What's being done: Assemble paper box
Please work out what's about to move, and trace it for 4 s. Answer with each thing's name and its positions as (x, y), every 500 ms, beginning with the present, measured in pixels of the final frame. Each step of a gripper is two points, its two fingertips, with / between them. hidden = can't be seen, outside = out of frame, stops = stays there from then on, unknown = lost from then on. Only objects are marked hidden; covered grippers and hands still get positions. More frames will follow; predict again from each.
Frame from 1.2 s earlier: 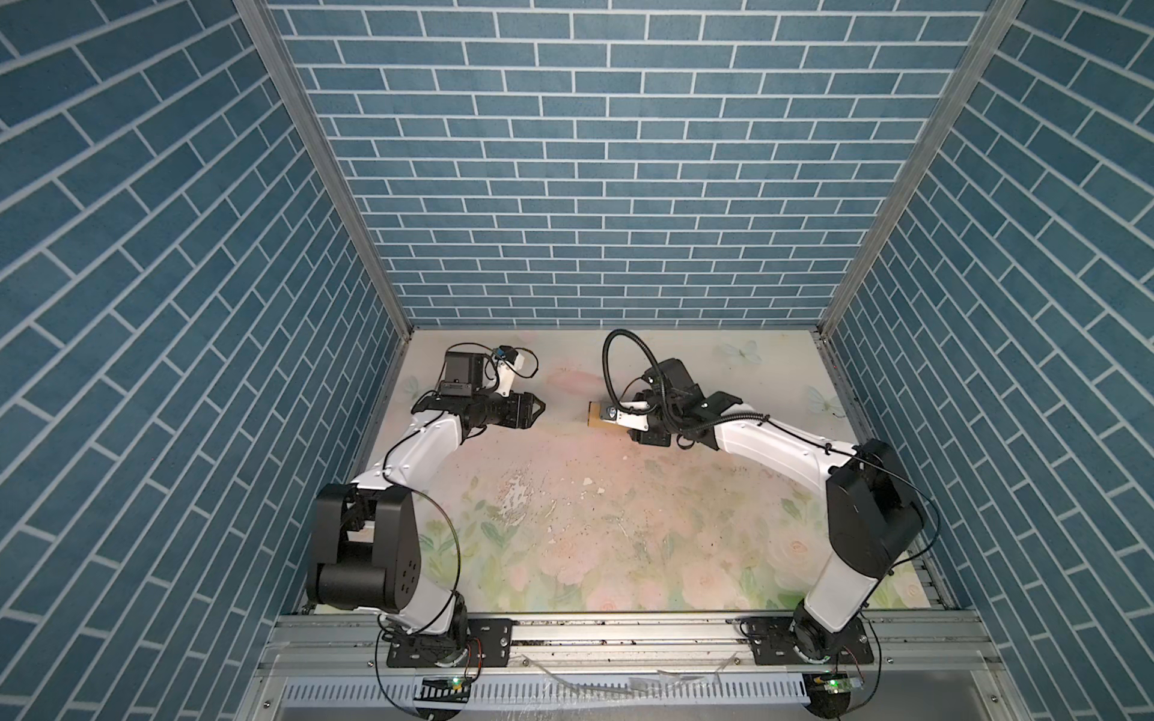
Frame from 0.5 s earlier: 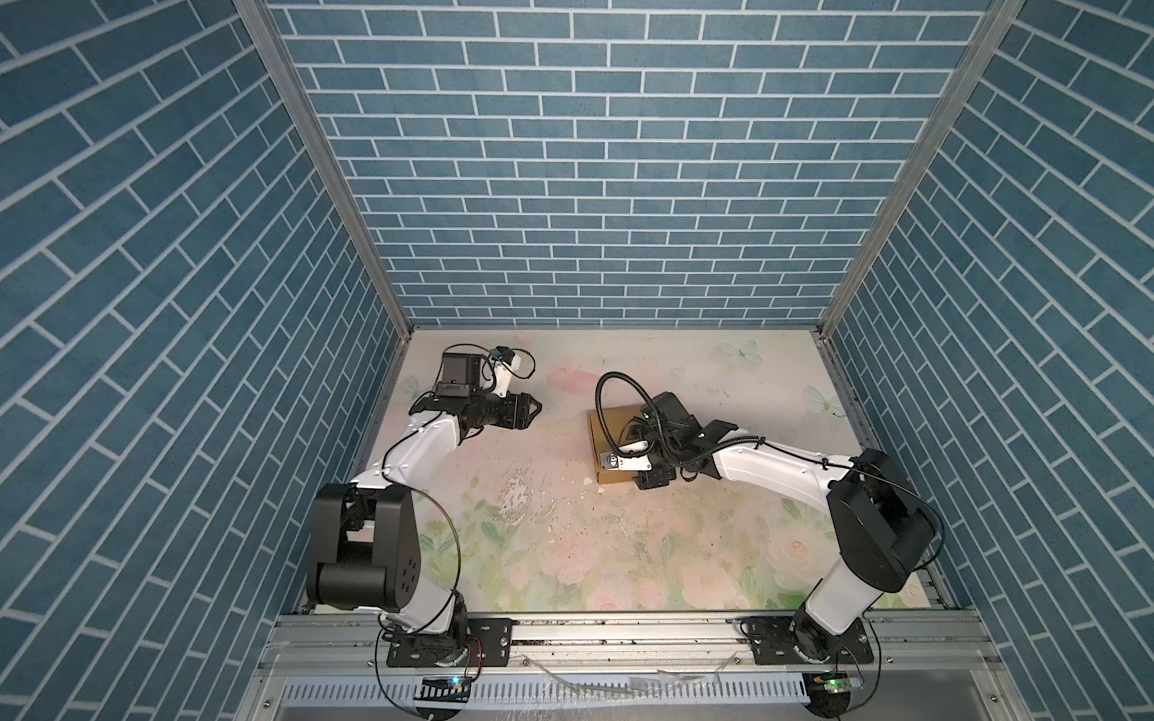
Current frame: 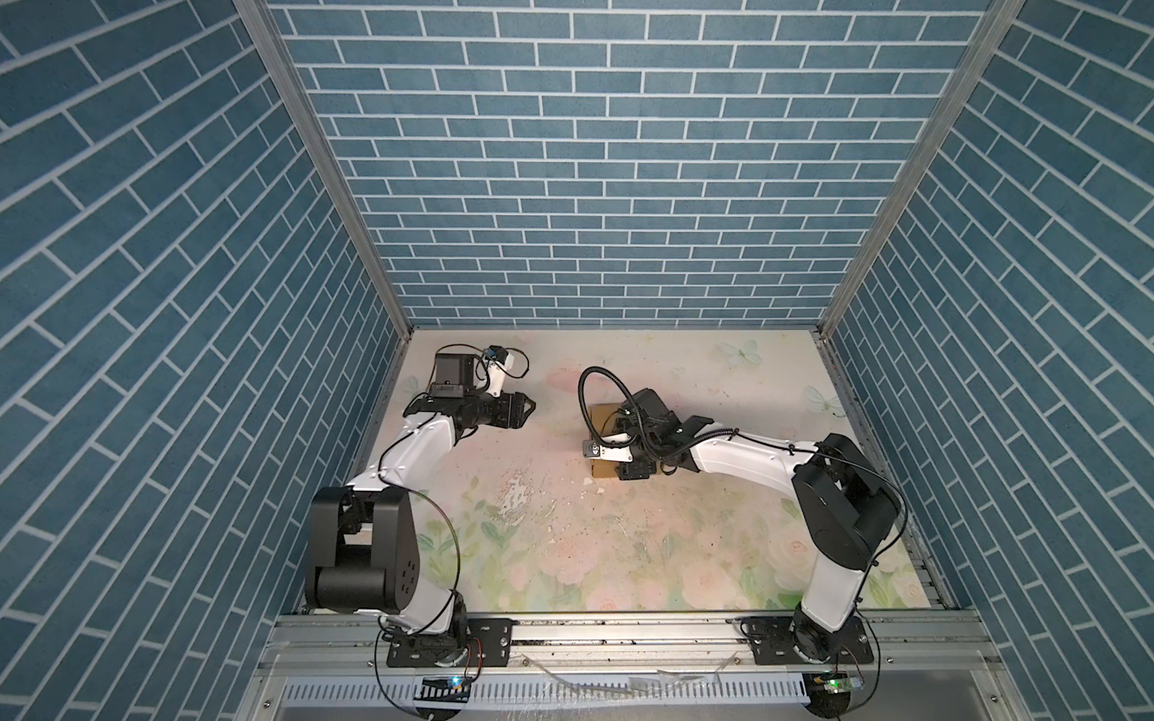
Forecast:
robot's left gripper: (507, 401)/(534, 406) (500, 403)/(529, 408) (479, 416)/(517, 424) (462, 420)/(503, 427) stops
robot's right gripper: (618, 468)/(615, 433) (618, 464)/(617, 429) (652, 431)/(666, 397) (711, 435)/(745, 411) (753, 432)/(795, 424) (764, 428)/(806, 429) stops

